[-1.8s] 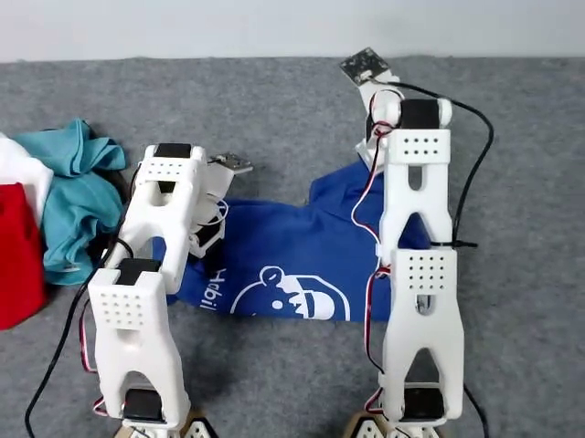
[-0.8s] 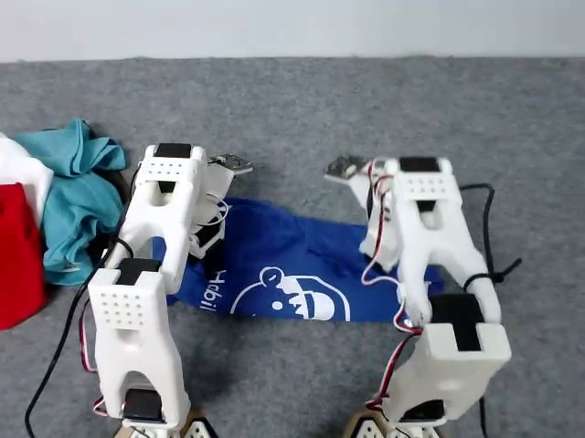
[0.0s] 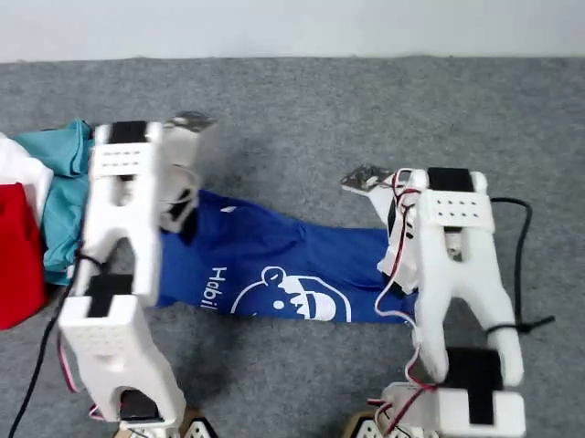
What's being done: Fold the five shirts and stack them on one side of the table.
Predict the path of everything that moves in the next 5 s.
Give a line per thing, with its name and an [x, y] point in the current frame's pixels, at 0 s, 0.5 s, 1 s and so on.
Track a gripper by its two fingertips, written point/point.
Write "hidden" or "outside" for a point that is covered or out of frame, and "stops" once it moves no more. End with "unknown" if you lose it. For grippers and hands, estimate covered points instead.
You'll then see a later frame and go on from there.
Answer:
blue printed shirt: [283, 263] [283, 263] [285, 263] [296, 263] [324, 264] [353, 264] [367, 266] [372, 269] [373, 269] [367, 263] [358, 262]
left gripper: [165, 235]/[186, 242] [142, 255]/[165, 261] [156, 266]/[169, 269] [197, 271]/[203, 273] [279, 267]/[284, 271] [360, 264]/[364, 269] [390, 247]/[396, 254] [385, 221]/[395, 231] [372, 188]/[385, 200] [346, 146]/[362, 159] [346, 146]/[362, 159]
right gripper: [400, 290]/[411, 287] [402, 297]/[413, 293] [400, 296]/[411, 292] [417, 299]/[429, 296] [460, 308]/[474, 307] [504, 316]/[519, 317] [511, 316]/[527, 317] [494, 309]/[511, 311] [464, 298]/[480, 298] [411, 278]/[428, 276] [406, 275]/[418, 271]

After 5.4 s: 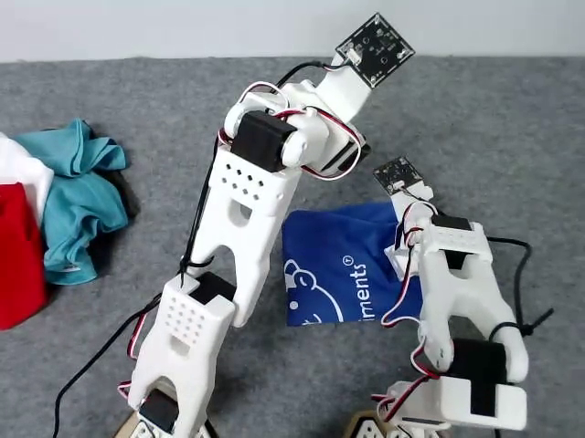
blue printed shirt: [356, 263] [362, 267] [360, 267] [359, 267] [358, 262] [400, 259] [471, 260] [514, 260] stops
left gripper: [346, 146]/[362, 159] [346, 146]/[362, 159] [346, 146]/[362, 159] [346, 146]/[362, 159] [346, 146]/[362, 159] [325, 136]/[343, 147] [290, 118]/[311, 128] [270, 108]/[292, 117] outside outside outside
right gripper: [405, 275]/[417, 270] [416, 281]/[430, 277] [400, 279]/[418, 276] [393, 281]/[407, 278] [396, 269]/[405, 266] [444, 268]/[453, 267] [520, 282]/[527, 285] [553, 285]/[562, 290] [524, 273]/[535, 278] [495, 260]/[508, 265] [483, 265]/[496, 270]

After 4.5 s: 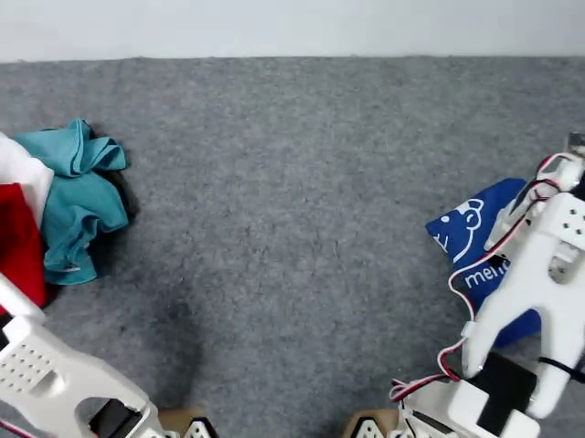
red shirt: [18, 257] [18, 257] [23, 245] [36, 238] [38, 236] [38, 235] [41, 234] [51, 231] [76, 212] [166, 184] [298, 153]
white shirt: [18, 187] [18, 187] hidden [20, 193] [20, 193] [20, 193] [20, 193] [24, 195] [33, 200] [37, 204] [37, 207]
left gripper: outside outside [34, 195]/[43, 193] [204, 170]/[219, 176] [52, 220]/[74, 211] [5, 251]/[29, 237] [16, 234]/[44, 215] [46, 208]/[59, 198] [144, 156]/[155, 155] [248, 105]/[259, 109] [344, 59]/[355, 66]
right gripper: [495, 260]/[508, 265] [483, 265]/[496, 270] [475, 268]/[487, 274] [484, 273]/[497, 278] [486, 281]/[499, 287] [475, 280]/[488, 285] [471, 281]/[484, 286] stops

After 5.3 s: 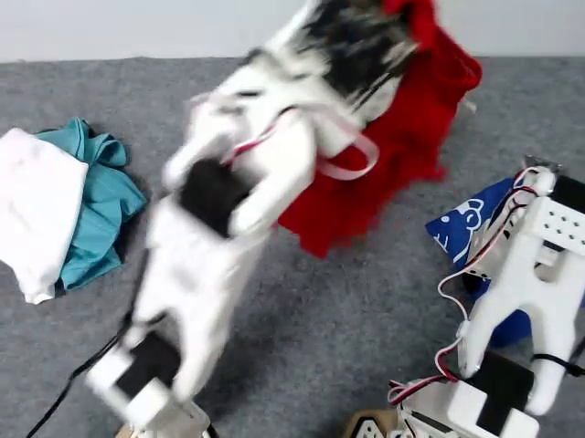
red shirt: [377, 135] [388, 148] [315, 166] [324, 160] [443, 132] [343, 203] [332, 200] [322, 198] [319, 196] [323, 195] [324, 194]
left gripper: [402, 32]/[413, 41] [358, 59]/[367, 66] [212, 139]/[220, 141] [267, 93]/[276, 97] [437, 35]/[466, 42] [267, 111]/[276, 115] [237, 124]/[247, 127] [208, 137]/[217, 139] [209, 136]/[218, 138] [232, 127]/[241, 128] [234, 125]/[244, 127]
right gripper: [471, 281]/[484, 287] [471, 281]/[484, 287] [402, 278]/[417, 278] [349, 265]/[364, 260] [475, 278]/[488, 284] [444, 272]/[459, 276] [367, 257]/[382, 256] [290, 242]/[304, 236] [266, 223]/[281, 215] [316, 207]/[331, 202] [395, 191]/[411, 190]

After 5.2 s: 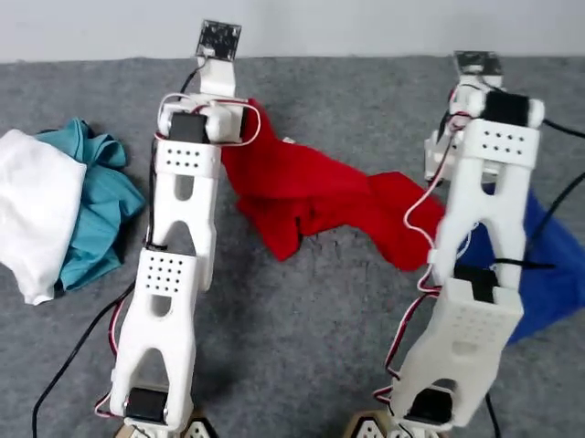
red shirt: [324, 194] [306, 194] [305, 197] [305, 197] [306, 197] [307, 197] [309, 197] [321, 197] [320, 203] [315, 210] [310, 207]
left gripper: [234, 124]/[243, 126] [215, 102]/[224, 104] [207, 116]/[216, 118] [207, 112]/[216, 114] [207, 112]/[216, 114] [207, 112]/[216, 114] [207, 112]/[216, 114] [208, 121]/[217, 123] [225, 133]/[235, 135] [245, 146]/[256, 148] [232, 133]/[247, 136]
right gripper: [435, 183]/[452, 184] [387, 199]/[403, 198] [282, 266]/[298, 258] [257, 286]/[274, 274] [253, 276]/[269, 265] [277, 267]/[290, 258] [301, 257]/[310, 251] [352, 232]/[361, 228] [375, 238]/[387, 233] [389, 252]/[404, 246] [333, 224]/[348, 217]

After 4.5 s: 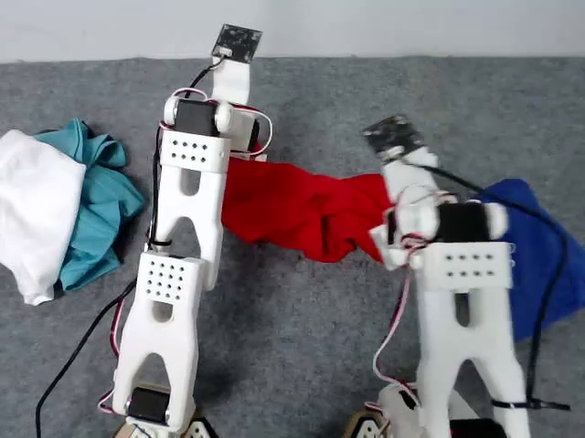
red shirt: [315, 210] [310, 207] [312, 202] [328, 195] [343, 187] [364, 196] [388, 208] [395, 214] [366, 214] [320, 217] [322, 219]
left gripper: [245, 146]/[256, 148] [232, 133]/[247, 136] [223, 125]/[241, 129] [221, 123]/[239, 126] [219, 120]/[237, 124] [219, 120]/[237, 124] [276, 178]/[298, 183] [297, 206]/[306, 210] [235, 187]/[244, 190] [171, 183]/[180, 183] [226, 157]/[242, 157]
right gripper: [389, 252]/[404, 246] [333, 224]/[348, 217] [310, 200]/[324, 192] [336, 179]/[348, 173] [362, 159]/[371, 155] [396, 173]/[405, 173] [448, 217]/[461, 222] [462, 208]/[477, 214] [469, 212]/[484, 217] [404, 241]/[420, 239] [445, 230]/[462, 233]

